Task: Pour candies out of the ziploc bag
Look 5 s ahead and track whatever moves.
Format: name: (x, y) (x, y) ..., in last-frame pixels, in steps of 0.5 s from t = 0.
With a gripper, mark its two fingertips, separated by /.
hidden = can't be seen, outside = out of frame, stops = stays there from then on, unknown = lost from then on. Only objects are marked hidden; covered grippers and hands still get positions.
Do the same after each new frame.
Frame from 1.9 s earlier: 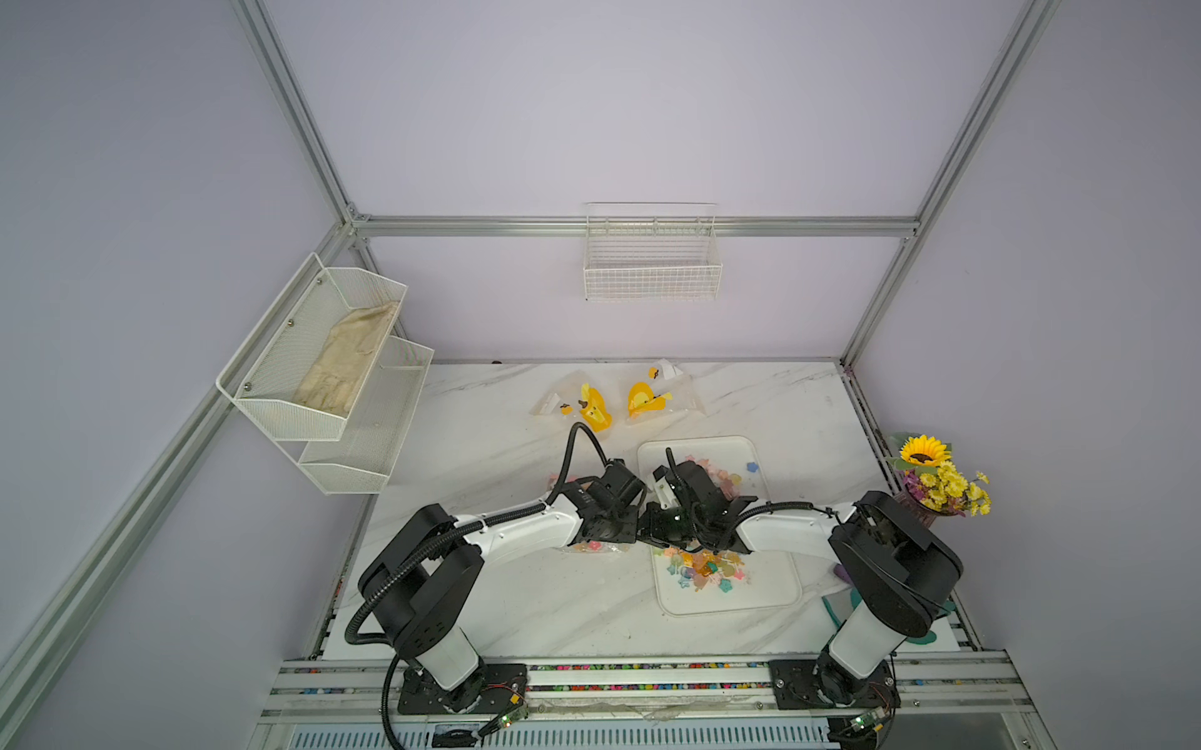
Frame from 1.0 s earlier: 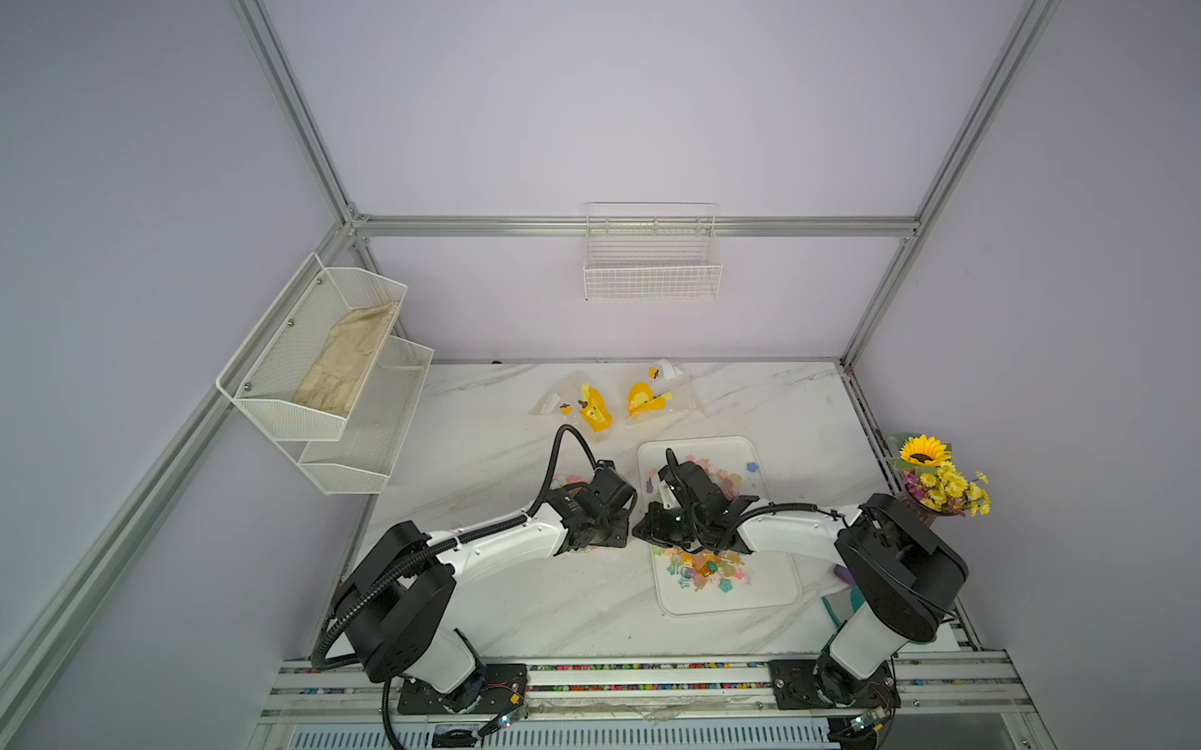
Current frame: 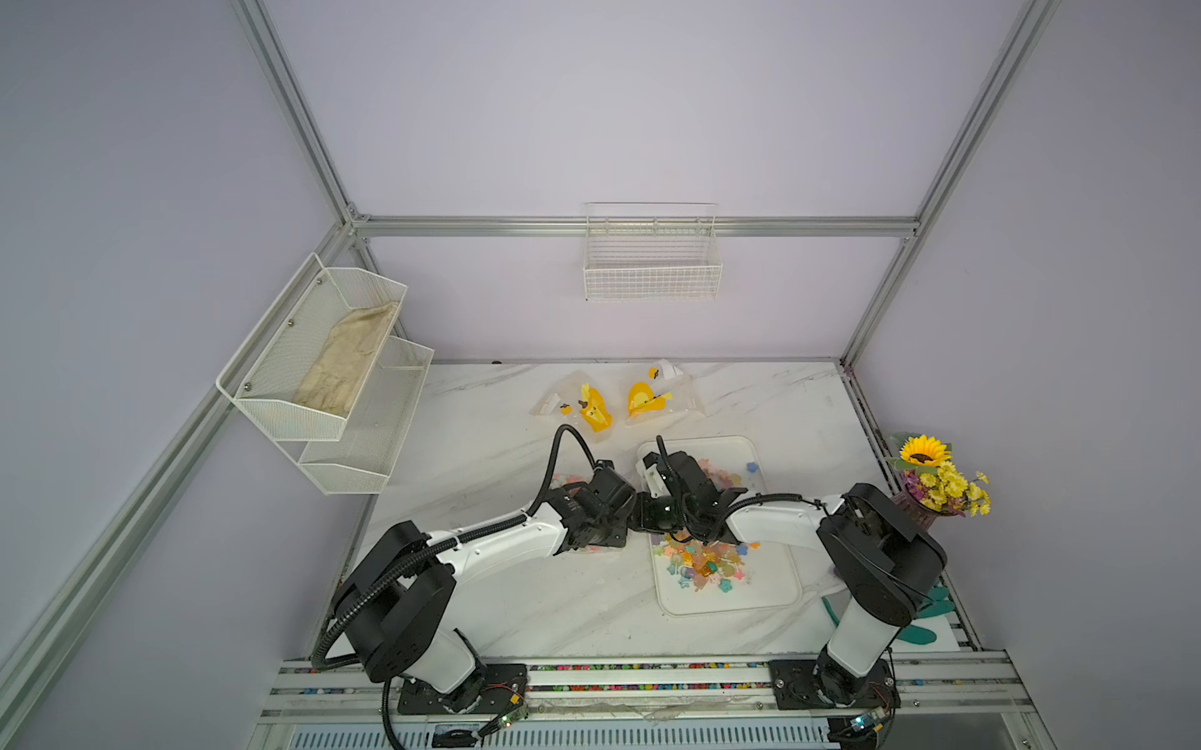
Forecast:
robot's left gripper: (610, 527)/(611, 527) (610, 528)/(611, 528) (609, 528)/(610, 528) (589, 508)/(590, 508) (590, 510)/(614, 511) (606, 518)/(629, 522) (607, 508)/(629, 511) (612, 506)/(628, 508) (616, 510)/(624, 511) (614, 502)/(615, 502) (606, 497)/(607, 497)

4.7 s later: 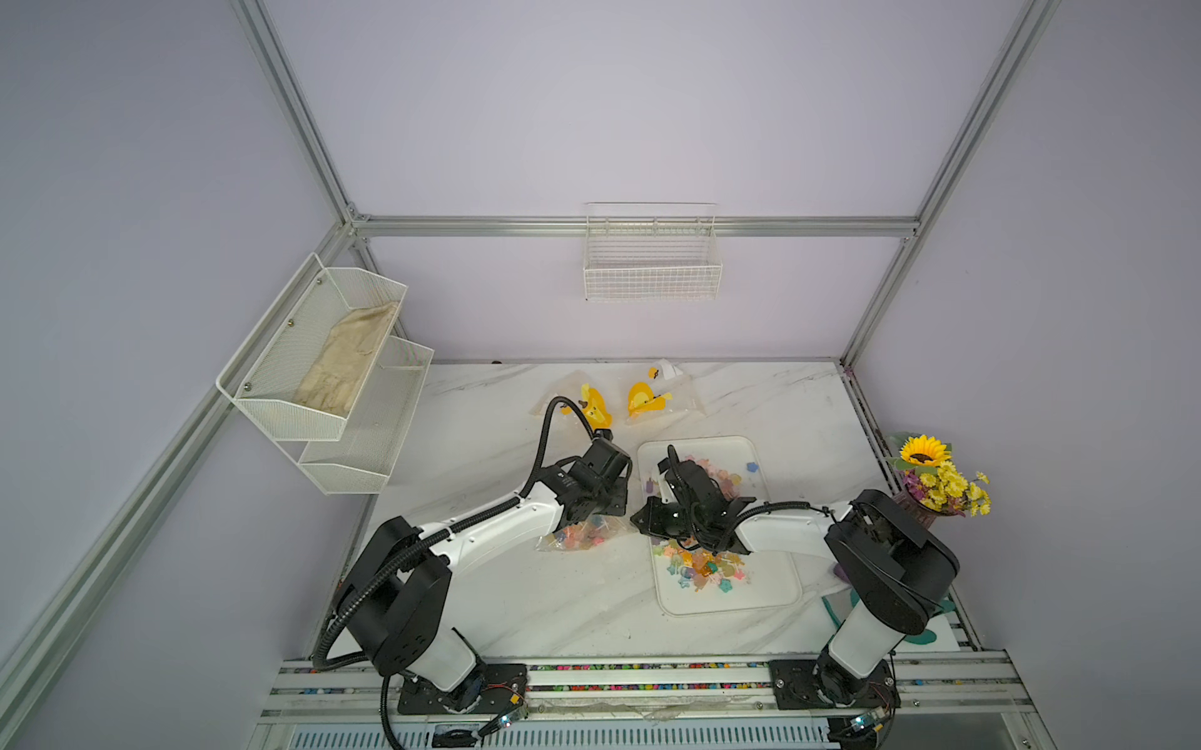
robot's left gripper: (610, 493)/(611, 493) (606, 497)/(607, 497) (606, 496)/(607, 496) (597, 494)/(598, 494) (578, 487)/(611, 486) (532, 506)/(563, 493) (542, 505)/(568, 492) (556, 501)/(573, 492) (557, 512)/(568, 506) (558, 511)/(563, 508) (558, 515)/(562, 513)
robot's right gripper: (631, 521)/(633, 522) (627, 518)/(635, 520) (611, 499)/(618, 500) (637, 506)/(638, 507) (630, 486)/(649, 491) (614, 502)/(639, 507) (608, 517)/(629, 521) stops

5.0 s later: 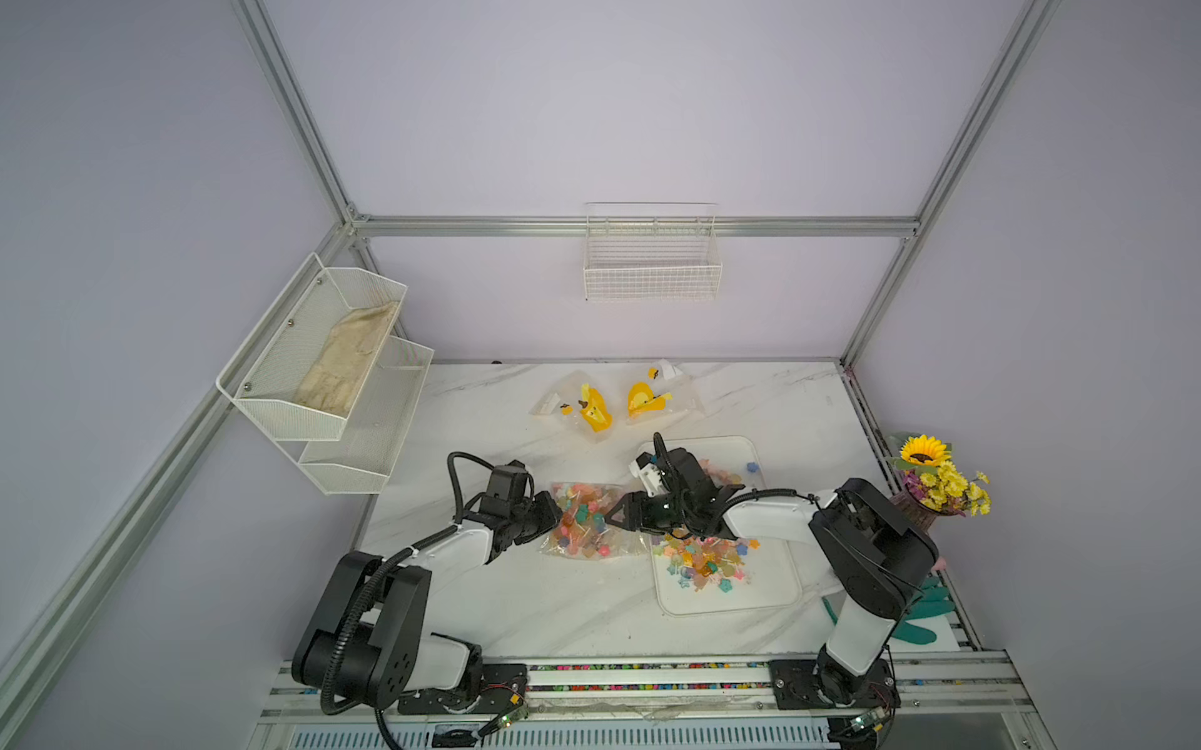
clear ziploc candy bag with yellow print: (595, 521) (595, 521) (593, 519) (592, 512) (591, 505) (611, 493) (642, 481) (665, 484) (677, 486) (682, 488) (687, 489)
robot's left gripper: (558, 515)/(562, 513) (557, 512)/(558, 512) (554, 512)/(554, 511) (552, 512)/(552, 512) (555, 494)/(556, 494) (576, 475)/(577, 475) (619, 457)/(619, 457) (647, 449)/(648, 449) (661, 452)/(662, 452) (671, 440)/(671, 440) (684, 438)/(685, 438)
robot's right gripper: (605, 520)/(622, 523) (609, 521)/(616, 522) (609, 518)/(611, 518) (602, 503)/(603, 503) (599, 492)/(601, 492) (607, 473)/(608, 473) (659, 461)/(660, 462) (684, 480)/(686, 481) (692, 495)/(694, 496) stops

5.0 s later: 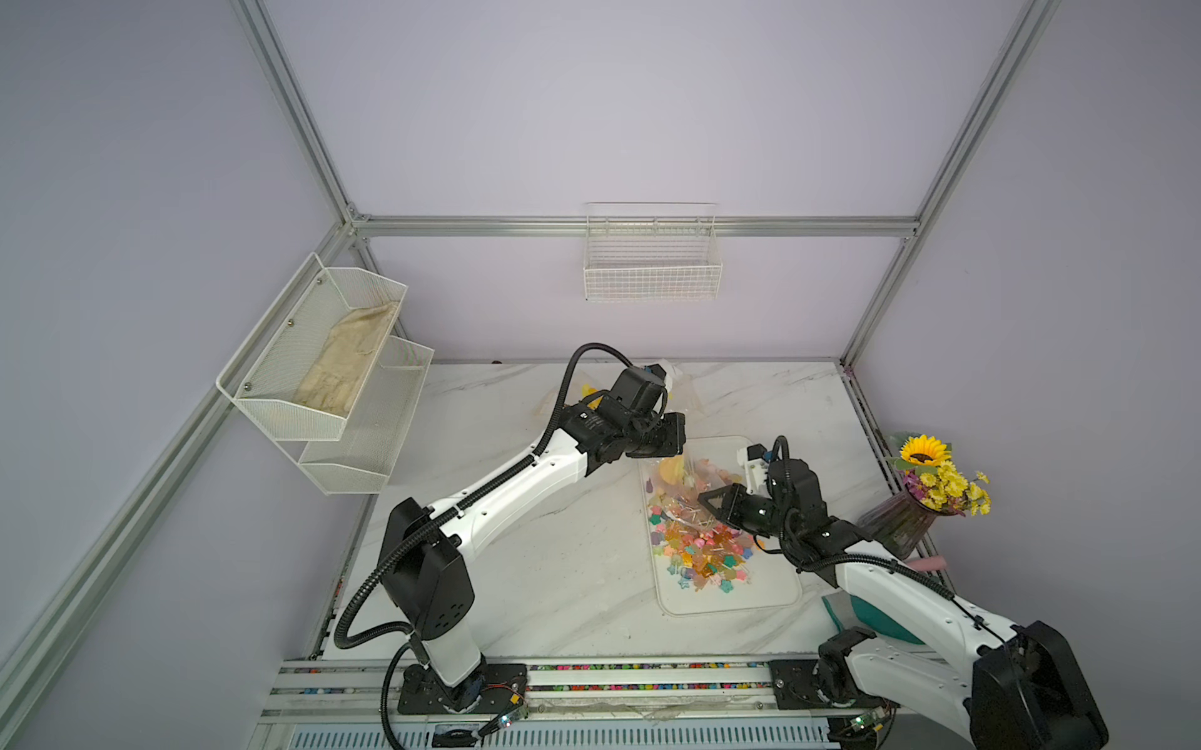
clear ziploc candy bag with yellow print: (687, 489) (680, 484) (677, 478) (676, 471) (677, 464) (679, 457) (688, 453) (688, 452) (677, 464) (682, 475) (707, 470)
robot's left gripper: (684, 438)/(685, 438) (685, 433)/(686, 433) (683, 422)/(684, 422) (682, 418)/(682, 418) (681, 413)/(682, 413) (687, 399)/(688, 399) (689, 397)/(690, 397) (688, 399)/(689, 400) (695, 415)/(695, 415) (692, 439)/(692, 440) (703, 453)/(703, 454)
robot's right gripper: (700, 498)/(701, 499) (697, 491)/(698, 491) (694, 480)/(695, 481) (691, 473)/(692, 474) (685, 469)/(689, 470) (685, 471)/(692, 474) (719, 439)/(734, 448) (733, 456)/(759, 473) (747, 406)/(776, 426) (732, 387)/(759, 407) (724, 361)/(746, 381)

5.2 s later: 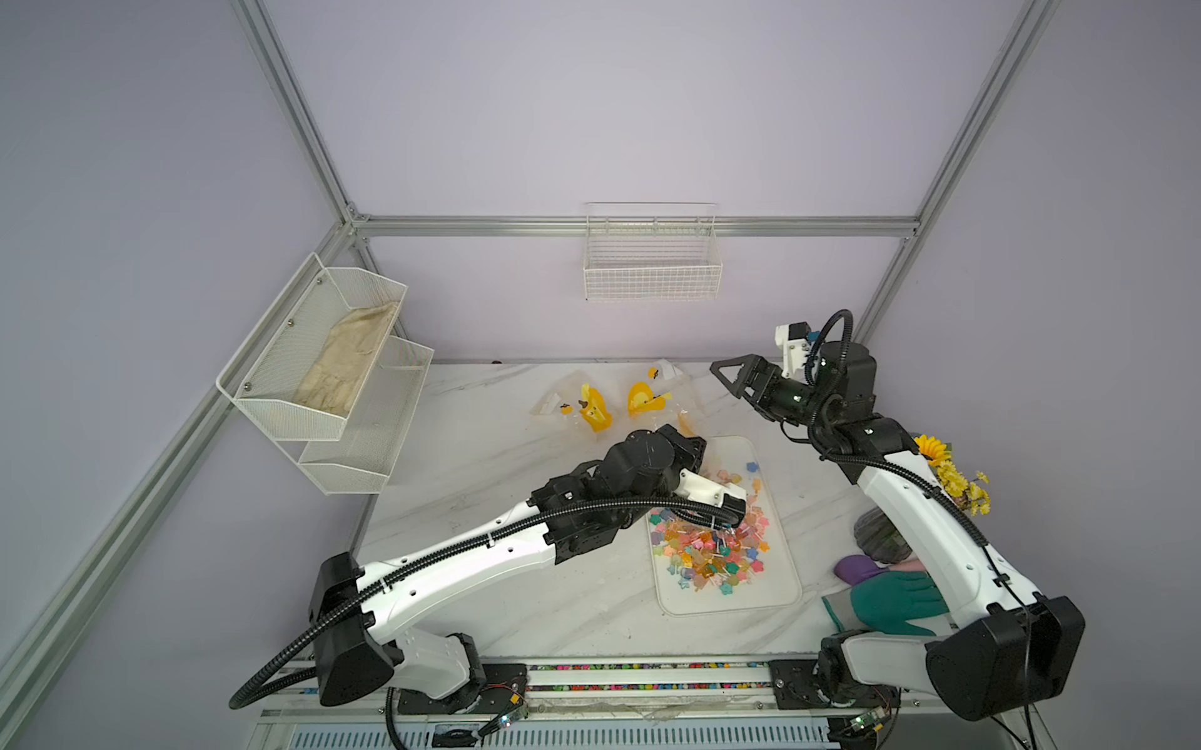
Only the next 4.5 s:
clear ziploc candy bag with yellow print: (717, 469) (676, 427) (634, 408) (604, 421) (599, 412) (593, 408) (599, 403) (629, 396) (664, 416) (677, 465)
robot's left gripper: (705, 441)/(705, 442) (663, 411)/(664, 412) (608, 369)/(609, 369) (591, 373)/(591, 373) (591, 368)/(591, 367) (587, 369)/(588, 369) (582, 374)/(583, 374) (596, 373)/(616, 355) (560, 349)/(580, 333) (551, 363)/(572, 348)
robot's right gripper: (712, 367)/(736, 385) (719, 385)/(743, 403) (713, 422)/(727, 425) (643, 454)/(672, 425) (556, 480)/(594, 441) (559, 428)/(593, 413) (599, 404)/(602, 403) (648, 387)/(650, 386) (696, 401)/(698, 401) (695, 435)/(696, 435)

